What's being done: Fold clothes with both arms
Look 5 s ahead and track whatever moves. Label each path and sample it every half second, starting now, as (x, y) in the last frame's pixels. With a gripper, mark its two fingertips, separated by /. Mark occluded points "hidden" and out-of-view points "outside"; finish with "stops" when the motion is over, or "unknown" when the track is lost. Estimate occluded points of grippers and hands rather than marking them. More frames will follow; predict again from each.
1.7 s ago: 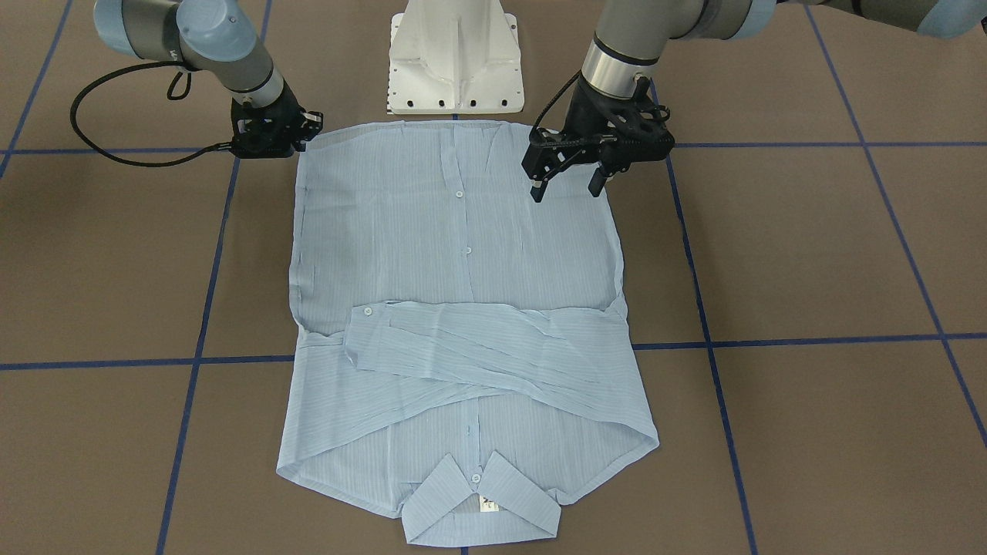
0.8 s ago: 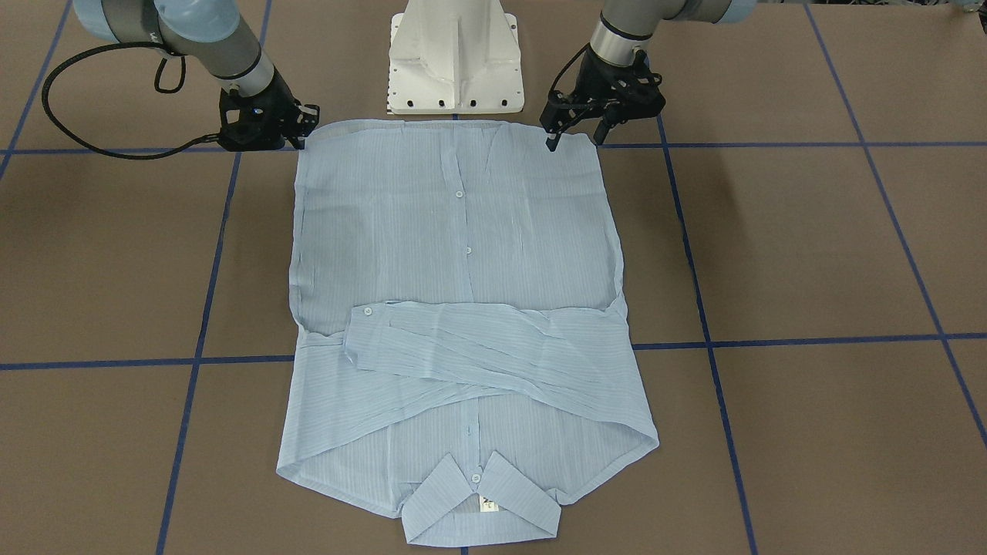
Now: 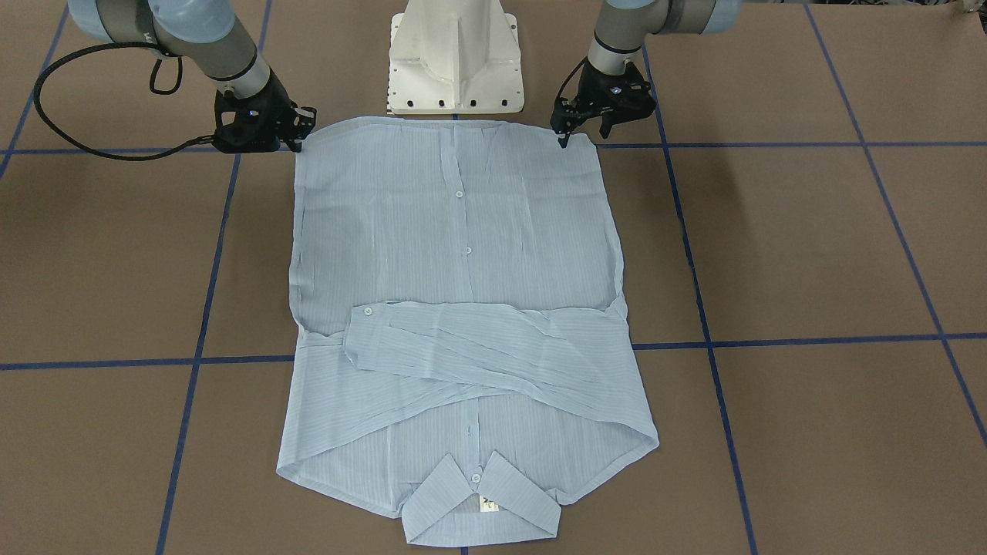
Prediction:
light blue shirt: (466, 336) (466, 336) (466, 336) (466, 336) (466, 343) (466, 350) (466, 357) (467, 370) (468, 384) (469, 393) (468, 396)
robot's left gripper: (600, 139)/(562, 146) (596, 144)/(566, 150) (589, 145)/(570, 149) (580, 146)/(577, 147) (579, 140)/(579, 140) (597, 162)/(597, 162) (612, 180)/(612, 180) (619, 214)/(618, 214) (648, 279)/(647, 279) (660, 337)/(660, 337) (666, 375)/(666, 375)
robot's right gripper: (298, 149)/(298, 149) (296, 151)/(296, 151) (293, 153)/(293, 153) (292, 153)/(292, 153) (289, 156)/(289, 156) (276, 166)/(276, 166) (282, 185)/(282, 185) (276, 223)/(276, 223) (264, 289)/(264, 289) (271, 358)/(271, 358) (269, 408)/(269, 408)

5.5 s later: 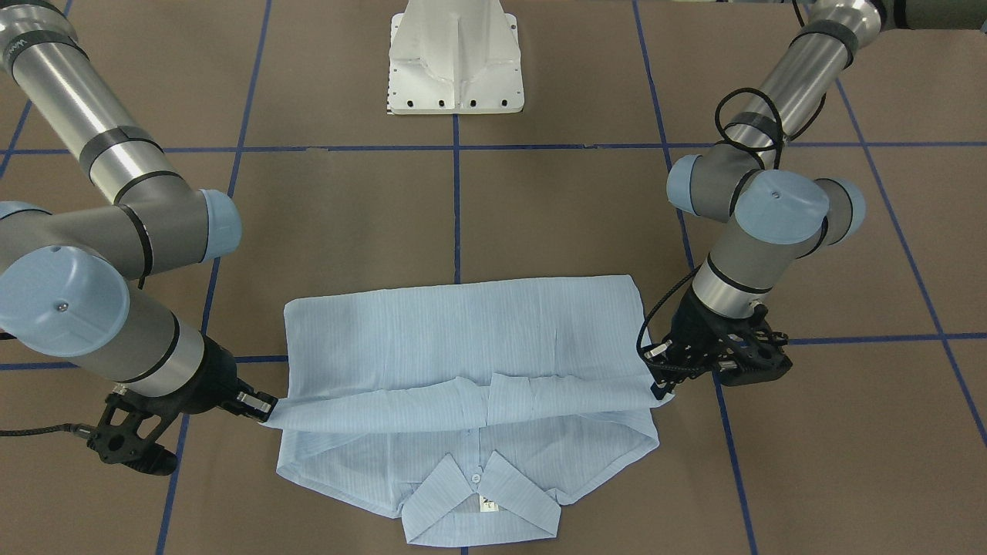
light blue shirt: (467, 399) (467, 399) (467, 399) (467, 399) (467, 399) (467, 399) (467, 399) (467, 399) (455, 390) (407, 353) (372, 312)
robot's left gripper: (657, 395)/(656, 395) (658, 398)/(657, 398) (674, 393)/(639, 399) (682, 387)/(632, 395) (681, 383)/(630, 390) (682, 380)/(631, 386) (684, 377)/(633, 384) stops
robot's right gripper: (263, 414)/(263, 414) (265, 412)/(265, 412) (279, 417)/(259, 410) (297, 415)/(242, 396) (309, 352)/(258, 342) (322, 323)/(274, 316) (318, 321)/(275, 315) (302, 319)/(298, 318) (296, 306)/(295, 306) (255, 256)/(254, 256) (245, 179)/(245, 179)

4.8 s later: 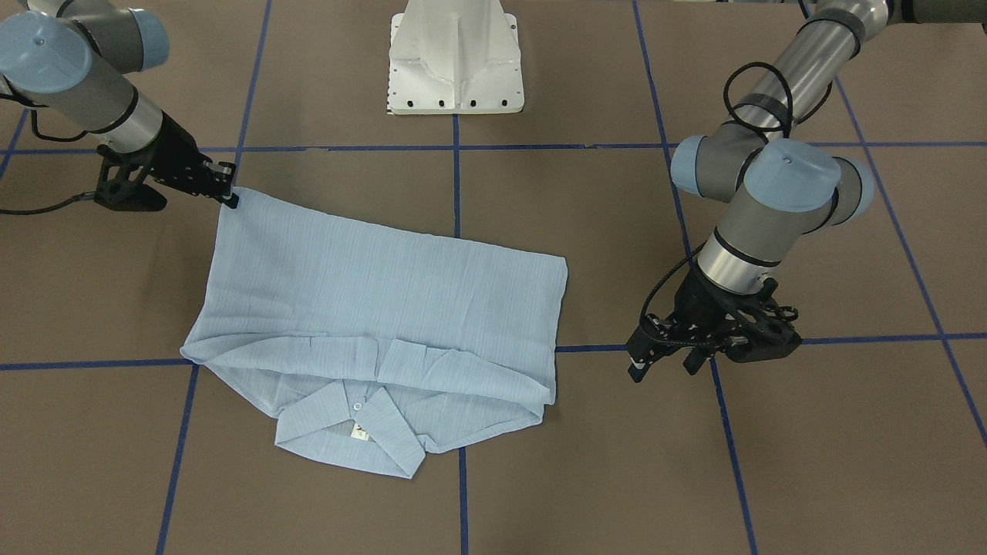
light blue shirt: (375, 328) (366, 277) (358, 225) (356, 215) stops
robot's left gripper: (685, 372)/(634, 378) (685, 371)/(635, 378) (688, 369)/(637, 375) (686, 367)/(636, 372) (678, 355)/(628, 358) (653, 326)/(605, 330) (593, 270)/(547, 275) (554, 243)/(509, 249) (552, 253)/(510, 262) (545, 254)/(505, 263) (537, 252)/(498, 261)
robot's right gripper: (235, 207)/(235, 207) (280, 111)/(280, 111) (305, 56)/(305, 56) (323, 48)/(299, 56) (333, 66)/(289, 83) (312, 90)/(266, 107) (291, 111)/(244, 125) (286, 118)/(239, 131) (285, 122)/(238, 135) stops

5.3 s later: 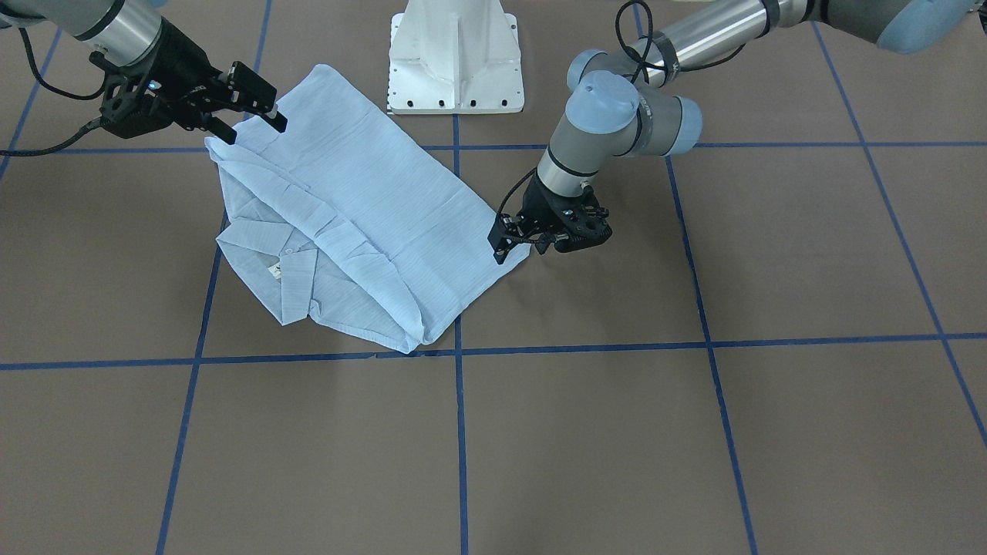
light blue shirt: (356, 216) (356, 216) (356, 216) (356, 216) (356, 216) (357, 216) (395, 242) (414, 271) (431, 302) (434, 309) (435, 313)
robot's left gripper: (536, 252)/(498, 261) (534, 251)/(496, 259) (530, 247)/(492, 255) (526, 245)/(491, 252) (510, 244)/(497, 247) (514, 247)/(514, 247) (551, 299)/(550, 299) (550, 378)/(549, 378) (549, 422)/(548, 422) (546, 435)/(545, 435) (546, 440)/(546, 441)

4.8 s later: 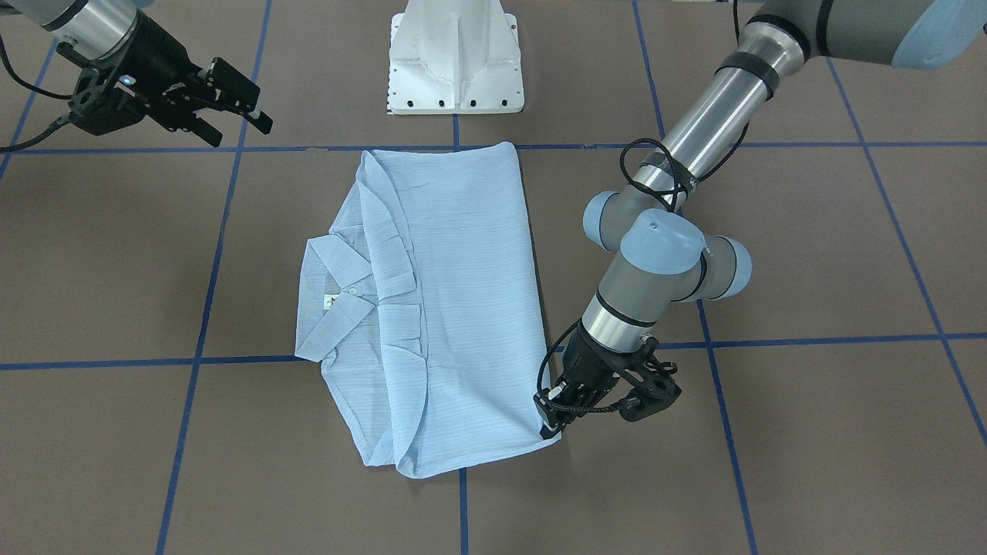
robot's left gripper: (546, 439)/(546, 439) (546, 441)/(544, 442) (574, 437)/(532, 450) (607, 429)/(560, 445) (637, 364)/(590, 373) (639, 331)/(590, 340) (632, 323)/(584, 330) (629, 322)/(581, 329) (625, 320)/(577, 327) (622, 319)/(574, 326) (616, 317)/(568, 324)
robot's right gripper: (269, 131)/(222, 143) (265, 134)/(218, 146) (262, 135)/(215, 146) (282, 147)/(234, 159) (341, 170)/(286, 180) (387, 157)/(334, 170) (394, 160)/(347, 172) (397, 159)/(351, 172) (394, 166)/(350, 179) (390, 172)/(346, 185) (384, 179)/(338, 192)

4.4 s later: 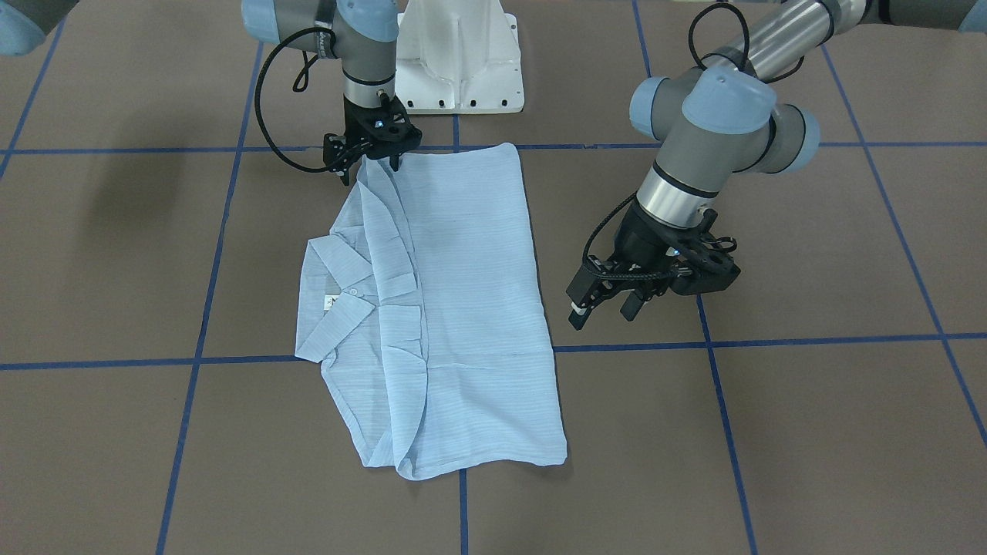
robot's left gripper: (623, 319)/(575, 326) (617, 317)/(569, 324) (613, 318)/(565, 325) (607, 317)/(559, 323) (605, 316)/(556, 322) (606, 316)/(557, 321) (605, 315)/(556, 320) (606, 312)/(556, 317) (596, 258)/(549, 258) (562, 192)/(520, 197) (536, 153)/(496, 166)
robot's right gripper: (391, 171)/(347, 184) (385, 178)/(339, 191) (374, 188)/(327, 200) (347, 202)/(297, 211) (303, 223)/(249, 231) (274, 235)/(218, 242) (279, 239)/(222, 246) (331, 229)/(274, 242) (345, 214)/(288, 229) (340, 202)/(283, 216) (334, 190)/(276, 204)

